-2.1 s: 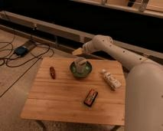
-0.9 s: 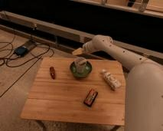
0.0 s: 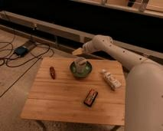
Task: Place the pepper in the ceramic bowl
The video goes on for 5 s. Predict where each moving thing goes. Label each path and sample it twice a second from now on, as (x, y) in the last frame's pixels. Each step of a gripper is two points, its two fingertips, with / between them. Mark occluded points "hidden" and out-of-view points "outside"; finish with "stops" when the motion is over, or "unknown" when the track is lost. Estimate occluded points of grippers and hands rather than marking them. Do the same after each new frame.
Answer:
dark red pepper: (52, 73) (52, 73) (52, 73) (52, 73) (52, 73) (52, 73) (52, 73) (52, 73) (52, 73) (51, 72) (53, 68)
robot's right gripper: (74, 55)/(86, 51) (73, 55)/(85, 51) (65, 59)/(77, 51) (57, 67)/(68, 57) (52, 71)/(62, 62) (50, 74)/(59, 64) (47, 76)/(55, 66) (46, 78)/(54, 68) (48, 76)/(53, 70) (50, 73)/(50, 72) (51, 69)/(51, 68)

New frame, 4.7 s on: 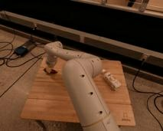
dark red pepper: (51, 71) (54, 66) (63, 68) (63, 68) stops
robot's right gripper: (50, 71)/(50, 71) (53, 66)/(53, 66) (60, 63)/(61, 62) (65, 61)/(66, 61) (64, 62)/(64, 62) (61, 66)/(64, 62) (57, 70)/(65, 61) (56, 72)/(63, 62) (58, 72)/(64, 62) (58, 73)/(64, 64) (60, 71)/(62, 68)

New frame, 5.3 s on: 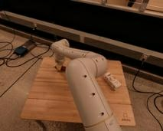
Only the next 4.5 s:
dark red pepper: (62, 69) (62, 66) (65, 63) (70, 62) (73, 63) (75, 63) hidden hidden hidden hidden
robot's right gripper: (60, 69)/(60, 68) (60, 66)/(61, 65) (63, 62)/(64, 62) (68, 61)/(68, 61) (71, 62)/(71, 61) (73, 63)/(73, 62) (75, 64)/(75, 63) (73, 66)/(78, 62) (71, 69)/(80, 61) (72, 69)/(82, 60)

